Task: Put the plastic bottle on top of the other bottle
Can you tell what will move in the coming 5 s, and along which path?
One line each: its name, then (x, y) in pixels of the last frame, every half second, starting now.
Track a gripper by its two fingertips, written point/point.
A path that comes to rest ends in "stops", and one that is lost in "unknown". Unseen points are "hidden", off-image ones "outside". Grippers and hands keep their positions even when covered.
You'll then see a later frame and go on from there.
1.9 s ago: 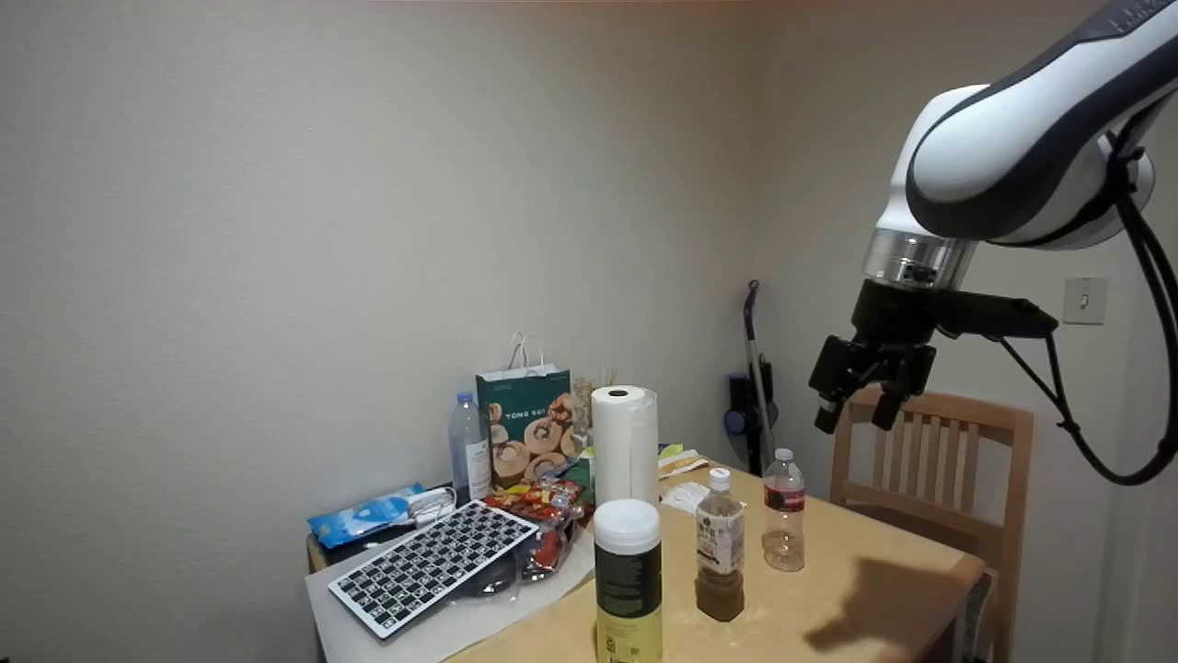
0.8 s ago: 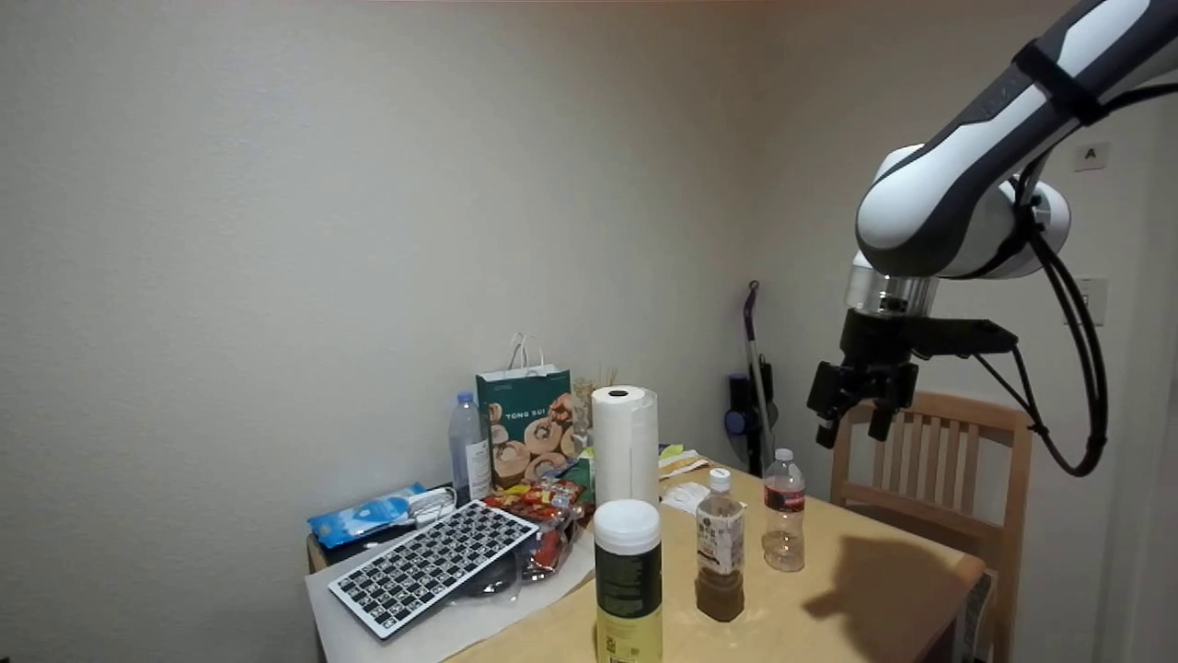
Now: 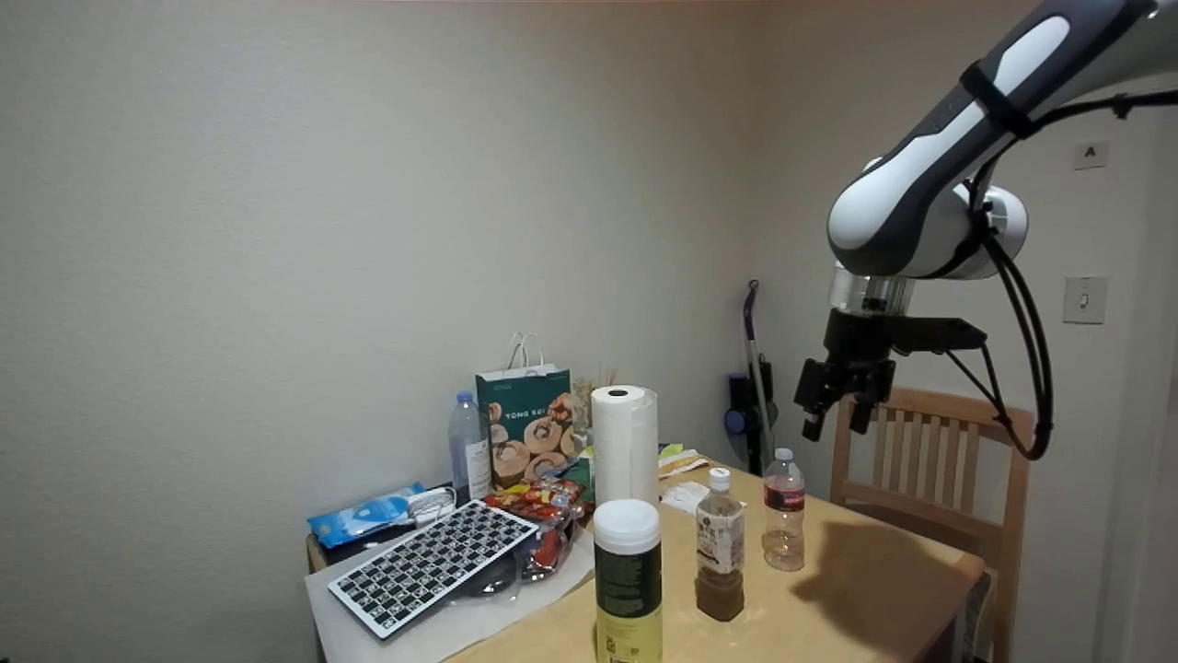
clear plastic bottle with red label: (784, 514) (784, 514) (784, 514) (784, 514) (784, 514) (784, 514) (784, 513) (782, 511) (777, 484) (770, 418) (765, 360)
gripper: (857, 432)/(813, 439) (844, 433)/(802, 442) (841, 433)/(800, 441) (816, 429)/(777, 439) (814, 429)/(774, 441) (811, 443)/(771, 454) (797, 459)/(768, 467) (786, 465)/(773, 468) (781, 450)/(768, 453) (777, 366)/(763, 370) (778, 315)/(765, 319)

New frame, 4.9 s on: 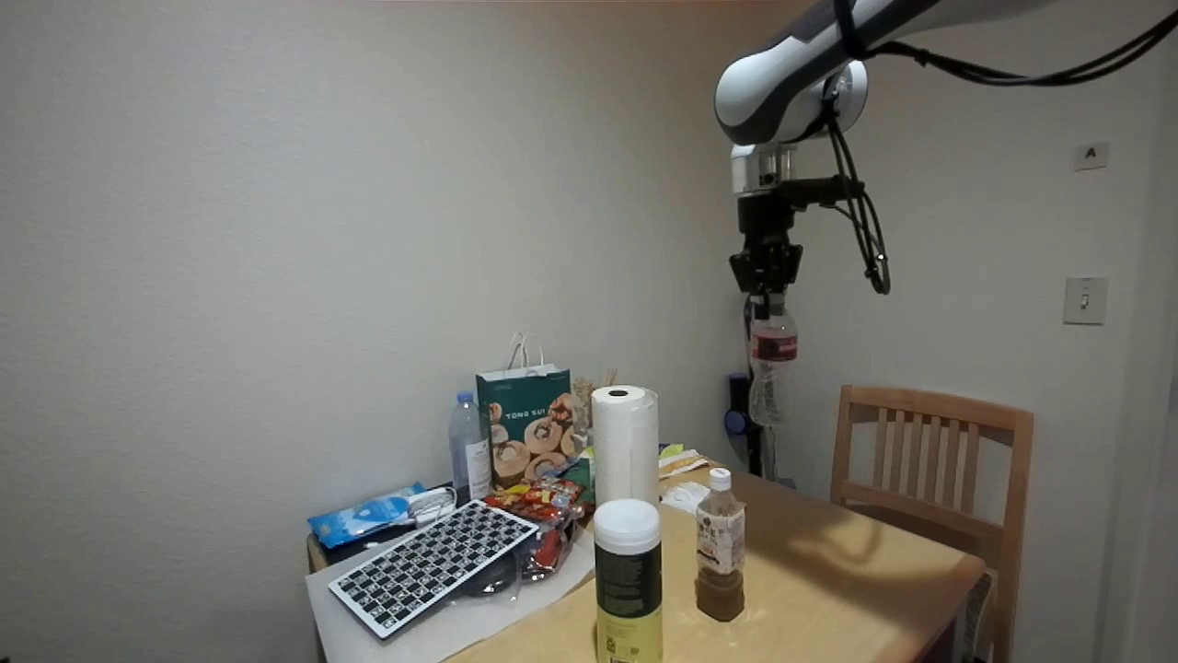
clear plastic bottle with red label: (771, 361) (728, 354) (684, 348) (647, 344) (632, 352) (618, 359) (610, 373) (619, 403) (628, 434) (631, 445) (631, 444)
gripper: (777, 315)/(764, 318) (765, 314)/(753, 318) (682, 288)/(671, 292) (655, 287)/(646, 291) (618, 292)/(609, 296) (610, 301)/(600, 304) (612, 315)/(603, 318) (643, 353)/(636, 358) (636, 376)/(629, 383) stops

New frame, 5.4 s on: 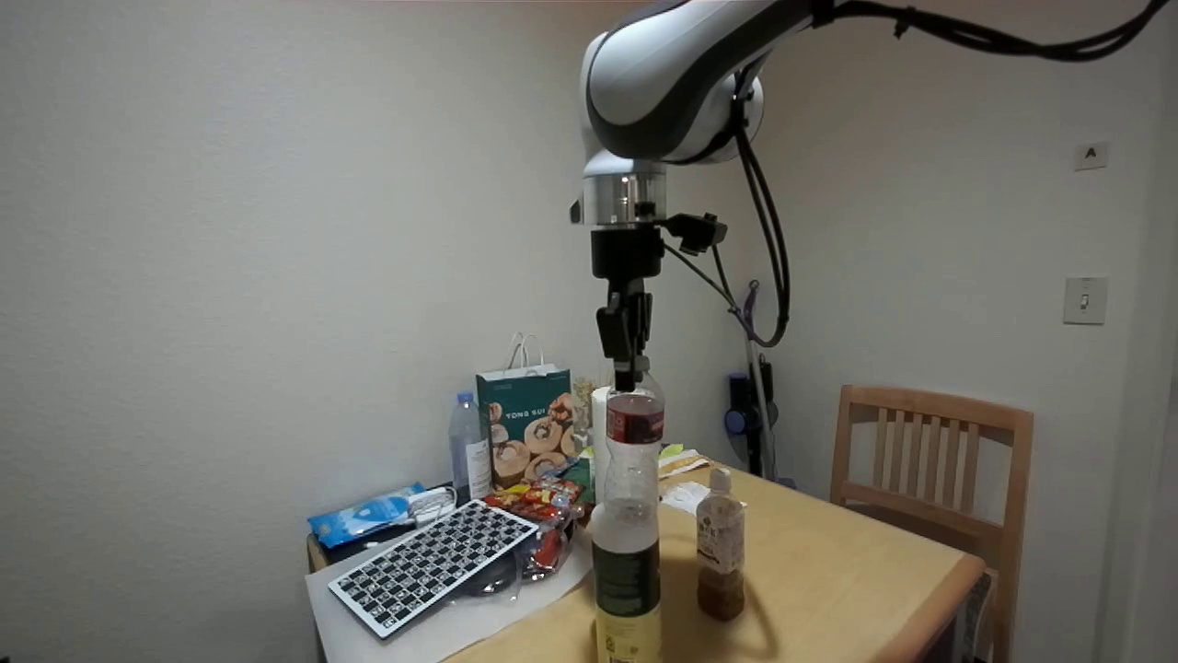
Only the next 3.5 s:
gripper: (634, 381)/(627, 389) (626, 380)/(618, 387) (625, 379)/(618, 386) (629, 377)/(620, 387) (637, 367)/(618, 385) (636, 360)/(616, 380) (628, 281)/(608, 296) (627, 248)/(607, 263)

